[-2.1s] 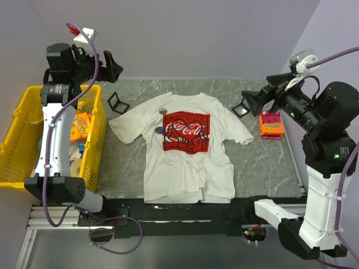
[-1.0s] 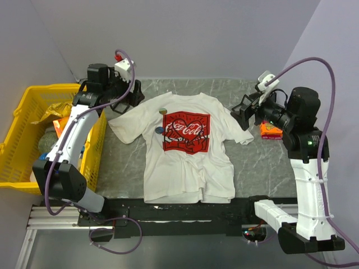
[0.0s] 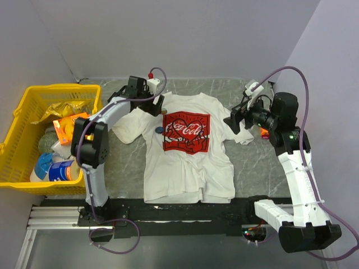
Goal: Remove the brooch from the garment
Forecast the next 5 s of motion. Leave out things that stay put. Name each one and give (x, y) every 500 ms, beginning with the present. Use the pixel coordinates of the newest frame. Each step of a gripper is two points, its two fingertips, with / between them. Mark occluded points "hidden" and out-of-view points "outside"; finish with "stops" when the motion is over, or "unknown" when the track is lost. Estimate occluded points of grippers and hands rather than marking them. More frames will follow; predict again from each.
robot's left gripper: (148, 105)/(161, 112) (152, 107)/(165, 114) (155, 108)/(168, 115) (158, 110)/(169, 115) (159, 110)/(169, 115) (161, 110)/(173, 117) (163, 109)/(174, 116) (161, 106)/(173, 113) (160, 109)/(172, 116) stops
robot's right gripper: (224, 119)/(240, 105) (223, 120)/(239, 107) (223, 121)/(238, 108) (223, 121)/(238, 108) (222, 123)/(237, 109) (221, 123)/(236, 109) (221, 123)/(236, 109) (222, 124)/(236, 110) (222, 124)/(236, 110) (222, 124)/(236, 110) (213, 125)/(226, 110)

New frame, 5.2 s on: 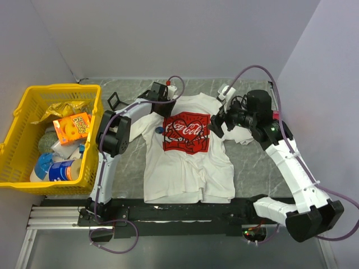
robot's left gripper: (163, 112)/(170, 116) (166, 110)/(172, 113) (173, 114)/(176, 115) (173, 122)/(174, 124) (175, 128)/(178, 133) (175, 126)/(178, 132) (179, 137)/(181, 142) (177, 132)/(181, 138) (175, 127)/(181, 132) stops
robot's right gripper: (207, 125)/(220, 109) (202, 115)/(212, 100) (195, 116)/(203, 102) (191, 121)/(198, 106) (190, 122)/(196, 107) (210, 110)/(218, 98) (215, 108)/(225, 95) (215, 108)/(226, 96) stops

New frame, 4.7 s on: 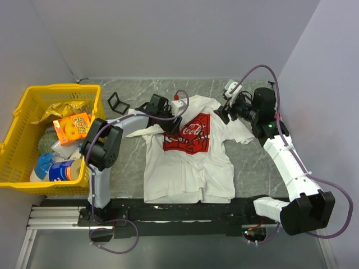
robot's left gripper: (174, 127)/(179, 133) (172, 124)/(179, 131) (171, 124)/(178, 131) (170, 125)/(176, 131) (172, 127)/(174, 129) (174, 125)/(176, 127) (179, 129)/(181, 131) (181, 135)/(182, 138) stops
robot's right gripper: (214, 110)/(224, 98) (214, 111)/(224, 98) (214, 111)/(223, 98) (213, 111)/(223, 98) (213, 113)/(222, 100) (212, 113)/(221, 100) (207, 119)/(214, 105) (196, 124)/(201, 112) (189, 132)/(192, 118) (186, 139)/(187, 125) (183, 140)/(185, 130)

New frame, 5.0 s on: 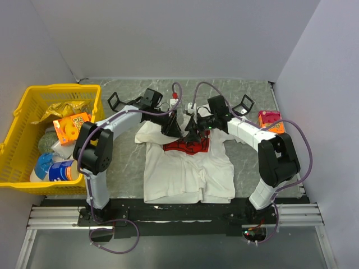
robot's left gripper: (183, 135)/(183, 137) (182, 134)/(182, 138) (179, 131)/(180, 136) (177, 130)/(177, 133) (177, 131)/(177, 132) (177, 132)/(177, 132) (177, 132)/(177, 132) (177, 131)/(177, 131) (178, 131)/(178, 131) stops
robot's right gripper: (184, 140)/(185, 131) (185, 136)/(185, 136) (184, 136)/(184, 136) (185, 136)/(185, 136) (185, 136)/(185, 136) (185, 136)/(185, 135) (186, 137)/(186, 130) (188, 136)/(188, 126) (185, 129)/(187, 118) (183, 130)/(184, 122) (183, 131)/(184, 125)

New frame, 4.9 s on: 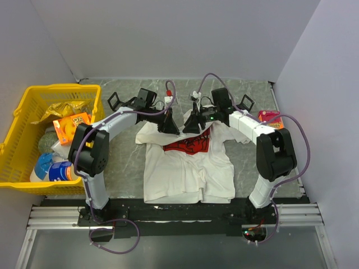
robot's left gripper: (180, 133)/(180, 133) (180, 133)/(180, 133) (180, 133)/(180, 133) (179, 130)/(180, 136) (175, 124)/(179, 133) (184, 129)/(189, 139) (183, 127)/(189, 134) (185, 127)/(189, 132) (182, 127)/(187, 133) (184, 129)/(189, 136) (184, 132)/(189, 138)
robot's right gripper: (183, 131)/(184, 125) (182, 134)/(183, 128) (181, 133)/(181, 133) (182, 132)/(182, 132) (185, 124)/(185, 124) (188, 120)/(188, 120) (190, 120)/(190, 120) stops

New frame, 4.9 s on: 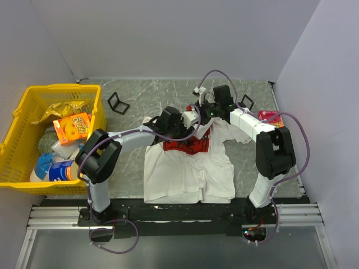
robot's left gripper: (185, 132)/(190, 139) (185, 133)/(185, 133) (183, 131)/(183, 131) (180, 129)/(180, 129) (181, 129)/(181, 129) (178, 126)/(183, 131) (176, 124)/(183, 132) (178, 123)/(185, 132) (186, 122)/(195, 131) (187, 124)/(196, 134) (188, 125)/(197, 133)
robot's right gripper: (191, 121)/(191, 121) (190, 122)/(190, 122) (191, 123)/(191, 123) (191, 125)/(191, 125) (193, 125)/(193, 125) (194, 127)/(194, 127) (195, 128)/(195, 128) (196, 127)/(196, 127) stops

